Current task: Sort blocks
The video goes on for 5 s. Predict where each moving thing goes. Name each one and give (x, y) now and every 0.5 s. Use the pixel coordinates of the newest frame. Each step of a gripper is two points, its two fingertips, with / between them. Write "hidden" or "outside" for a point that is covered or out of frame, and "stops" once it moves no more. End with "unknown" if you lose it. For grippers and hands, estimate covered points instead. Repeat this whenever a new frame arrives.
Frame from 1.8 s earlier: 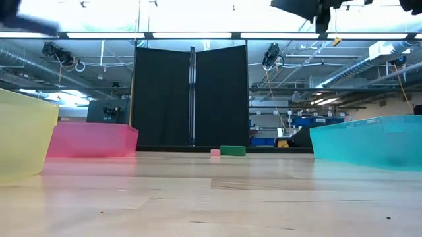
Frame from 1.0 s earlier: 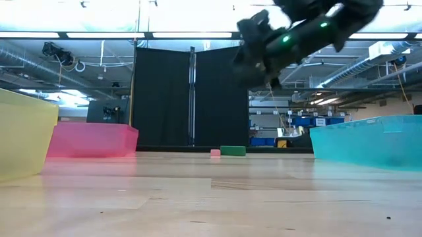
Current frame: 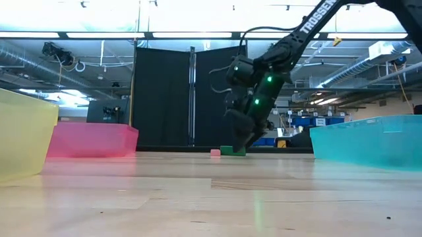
green block: (233, 151) (231, 151) (261, 140) (312, 123) (363, 106) hidden hidden hidden hidden hidden hidden
pink block: (215, 153) (209, 152) (206, 152) (206, 152) (206, 152) (206, 152) (206, 152) (206, 152) (206, 151) (206, 150) (208, 147)
robot's left gripper: outside outside outside (176, 52)/(191, 49) (190, 86)/(204, 85) (203, 118)/(213, 119) (210, 124)/(206, 129) (205, 138)/(198, 143) (214, 147)/(207, 152) (209, 149)/(207, 152) (208, 149)/(208, 150)
robot's right gripper: (233, 149)/(242, 148) (233, 155)/(237, 154) (239, 127)/(242, 127) (295, 69)/(298, 70) (366, 110)/(370, 111) (362, 118)/(383, 118) (353, 111)/(370, 113) (352, 111)/(367, 112) stops

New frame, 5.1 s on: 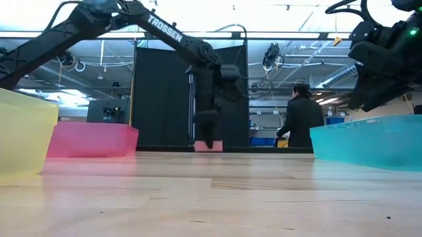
pink block: (208, 146) (209, 74) (119, 80) hidden hidden hidden hidden hidden hidden hidden hidden
robot's left gripper: (209, 146)/(209, 146) (209, 76)/(210, 75) (122, 81)/(125, 81) (101, 108)/(112, 109) (136, 76)/(144, 67) (141, 39)/(144, 20) (134, 9)/outside outside outside outside outside
robot's right gripper: (350, 110)/(365, 111) (349, 109)/(364, 111) (346, 109)/(359, 111) (289, 66)/(299, 81) (311, 77)/(299, 101) outside/(394, 106) outside outside outside outside/(410, 225) (90, 29)/(104, 40)

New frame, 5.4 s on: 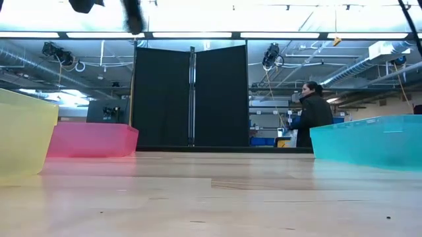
robot's left gripper: outside outside outside (215, 10)/outside (396, 52)/outside outside outside outside outside outside outside

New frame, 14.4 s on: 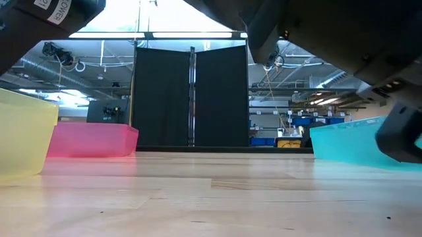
pink block: hidden hidden (332, 88) (255, 93) (193, 87) hidden hidden hidden hidden hidden hidden
robot's left gripper: outside outside (309, 81)/(318, 85) (233, 87)/(235, 93) (189, 77)/(190, 83) (112, 91)/(115, 93) (88, 115)/(95, 116) (121, 107)/(132, 102) (152, 76)/(159, 61) (153, 73)/(160, 57) (153, 72)/(159, 56)
robot's right gripper: outside outside outside outside outside outside outside (418, 50)/(396, 64) outside outside outside

